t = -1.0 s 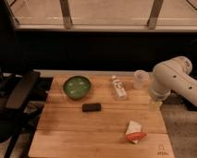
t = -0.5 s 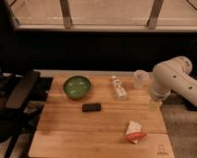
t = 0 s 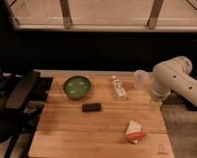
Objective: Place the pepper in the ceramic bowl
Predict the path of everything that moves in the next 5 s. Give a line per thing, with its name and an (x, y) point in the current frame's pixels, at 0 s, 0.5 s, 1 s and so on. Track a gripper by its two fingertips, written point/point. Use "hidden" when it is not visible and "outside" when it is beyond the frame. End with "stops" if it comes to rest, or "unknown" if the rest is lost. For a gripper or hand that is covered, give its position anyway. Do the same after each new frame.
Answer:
robot's right gripper: (151, 111)/(147, 93) (151, 111)/(147, 93) (151, 112)/(146, 94) (145, 115)/(139, 97) (141, 117)/(135, 99) (146, 138)/(139, 118) (146, 141)/(138, 121) (141, 138)/(135, 122) (141, 138)/(132, 119) (142, 145)/(131, 124) (141, 147)/(131, 126)

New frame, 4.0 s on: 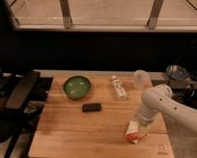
robot's right gripper: (141, 138)/(132, 119) (142, 145)/(131, 124) (141, 147)/(131, 126) (140, 148)/(129, 126) (138, 145)/(130, 127) (137, 143)/(130, 128) (137, 144)/(130, 128) (137, 144)/(130, 128) (139, 145)/(129, 124) (140, 143)/(130, 121) (139, 143)/(129, 121)

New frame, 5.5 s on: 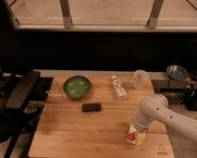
red pepper: (135, 136) (130, 130) (125, 125) (120, 120) (115, 114) (110, 109) (105, 103) (100, 98) (95, 93) (91, 87) (88, 86)
robot's right gripper: (137, 144)/(128, 122) (133, 139)/(129, 127) (130, 133)/(129, 131) (125, 125)/(125, 123) (120, 119)/(119, 117) (113, 110)/(112, 109) (106, 103)/(105, 102) (98, 98)/(97, 97) (91, 94)/(90, 93) (89, 90)/(88, 89) (88, 89)/(87, 89)

